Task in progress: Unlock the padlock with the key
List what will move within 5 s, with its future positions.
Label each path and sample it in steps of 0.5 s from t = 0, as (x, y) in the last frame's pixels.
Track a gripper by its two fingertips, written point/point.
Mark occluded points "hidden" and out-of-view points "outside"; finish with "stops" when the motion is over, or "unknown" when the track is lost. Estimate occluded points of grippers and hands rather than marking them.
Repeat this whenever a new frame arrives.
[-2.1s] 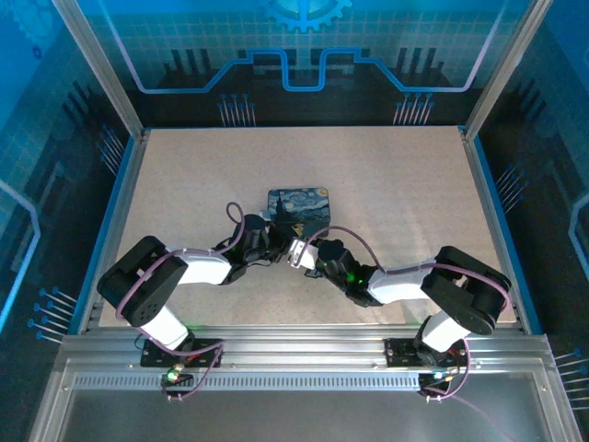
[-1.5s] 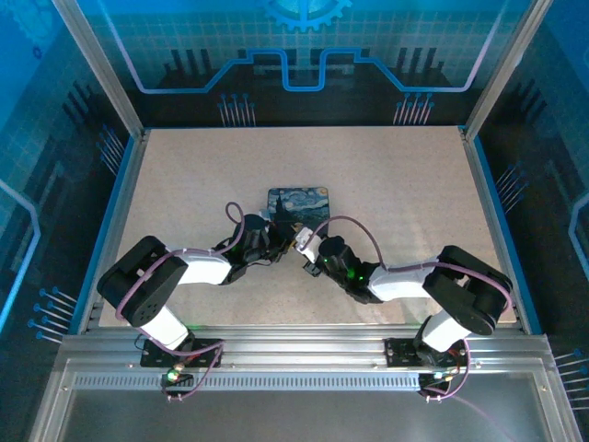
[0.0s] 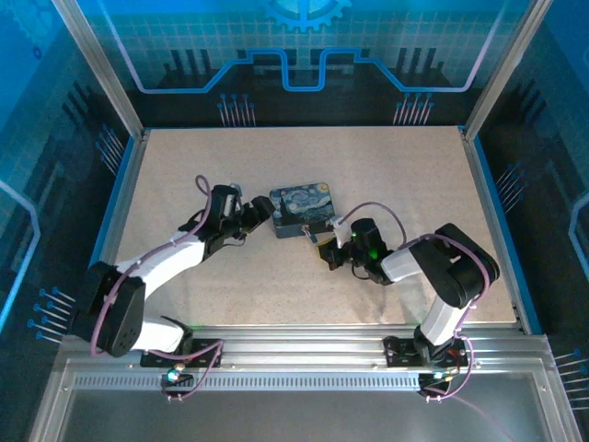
small silver key: (317, 246) (319, 244) (316, 244) (311, 245) (309, 245) (308, 244) (308, 243) (307, 244) (303, 242) stops
robot's left gripper: (255, 222)/(272, 208) (267, 225)/(284, 213) (268, 224)/(284, 213) (268, 226)/(283, 216) stops
robot's right gripper: (318, 247)/(318, 247) (320, 245)/(321, 245) (320, 244)/(325, 242) (315, 229)/(325, 224) (314, 231)/(324, 225) (306, 232)/(315, 228) (304, 231)/(311, 228) (306, 233)/(311, 231) (308, 233)/(311, 232) (312, 230)/(312, 230) (313, 229)/(316, 229)

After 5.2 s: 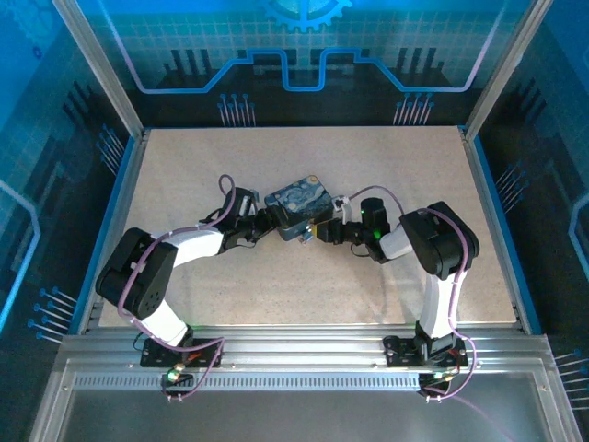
small blue padlock: (307, 235) (307, 235) (307, 235) (306, 235) (304, 232) (306, 231) (311, 227) (318, 227) (326, 249) (334, 277) (332, 286)
small silver key: (303, 241) (303, 241) (302, 241) (302, 241) (297, 238) (300, 238) (306, 233) (312, 232) (320, 255) (328, 284) (328, 294)
robot's left gripper: (269, 229)/(284, 219) (269, 229)/(284, 219) (269, 229)/(284, 219) (269, 229)/(284, 219) (268, 229)/(283, 219) (268, 229)/(283, 219) (267, 230)/(283, 219) (255, 223)/(276, 211) (238, 222)/(262, 211) (232, 226)/(256, 215) (232, 229)/(256, 217)
robot's right gripper: (312, 229)/(316, 227) (309, 227)/(313, 225) (308, 227)/(312, 225) (307, 227)/(310, 226) (310, 226)/(310, 226) (313, 227)/(313, 227) (317, 222)/(318, 222) (325, 221)/(325, 221) (330, 243)/(331, 243) (341, 274)/(341, 274) (336, 278)/(337, 278)

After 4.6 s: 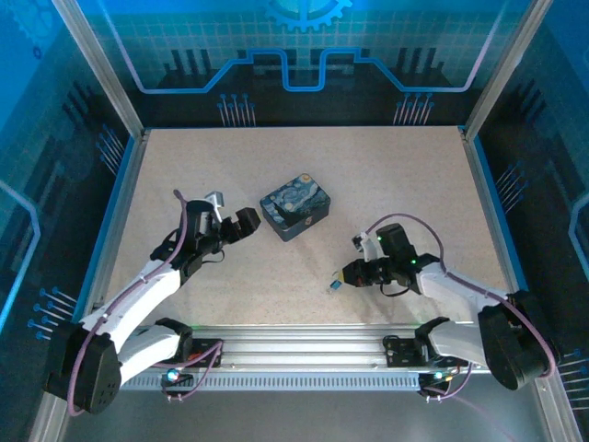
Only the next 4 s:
robot's left gripper: (232, 228)/(256, 216) (232, 229)/(256, 217) (231, 229)/(255, 217) (215, 220)/(239, 206) (187, 204)/(219, 195) (186, 211)/(219, 208) (191, 204)/(223, 203) (187, 207)/(217, 205) (187, 206)/(217, 204)
robot's right gripper: (341, 276)/(341, 276) (335, 276)/(335, 276) (332, 267)/(337, 267) (348, 234)/(366, 230) (383, 213)/(415, 210) (389, 212)/(420, 209) (382, 210)/(412, 206) stops

